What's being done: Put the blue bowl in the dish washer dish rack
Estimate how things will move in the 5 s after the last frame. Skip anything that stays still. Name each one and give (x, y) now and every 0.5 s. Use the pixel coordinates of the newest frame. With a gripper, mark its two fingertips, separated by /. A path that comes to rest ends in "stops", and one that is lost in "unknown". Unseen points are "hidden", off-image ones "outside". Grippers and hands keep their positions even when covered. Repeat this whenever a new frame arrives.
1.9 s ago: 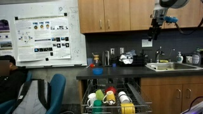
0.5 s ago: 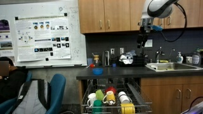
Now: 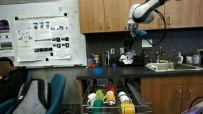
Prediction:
gripper: (129, 50)/(125, 52) (117, 53)/(113, 55) (110, 56)/(106, 58) (104, 60)/(100, 61) (103, 62)/(100, 64) (105, 65)/(101, 67) (105, 68)/(101, 70) (104, 70)/(100, 71) (102, 69)/(102, 70) stops

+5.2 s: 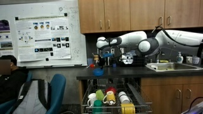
blue bowl: (98, 72) (98, 72) (98, 72) (99, 72) (101, 73) (99, 76) (99, 81) (98, 86) (97, 91) stops
gripper: (102, 69)/(102, 69) (102, 68)/(102, 68) (102, 68)/(102, 69) (102, 69)/(102, 69) (105, 69)/(104, 69) (103, 71)/(102, 71) (102, 76)/(102, 76) (103, 82)/(102, 82) (100, 86)/(100, 86) (99, 87)/(99, 87) (98, 87)/(98, 87)

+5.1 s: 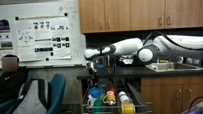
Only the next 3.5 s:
blue bowl: (96, 92) (94, 92) (93, 96) (92, 101) (91, 106) (90, 109) stops
gripper: (98, 87)/(98, 87) (96, 87)/(96, 87) (95, 91)/(95, 91) (94, 91)/(94, 92) (94, 88)/(92, 91) (93, 82)/(90, 85) (92, 79)/(90, 81) (93, 77)/(89, 79)

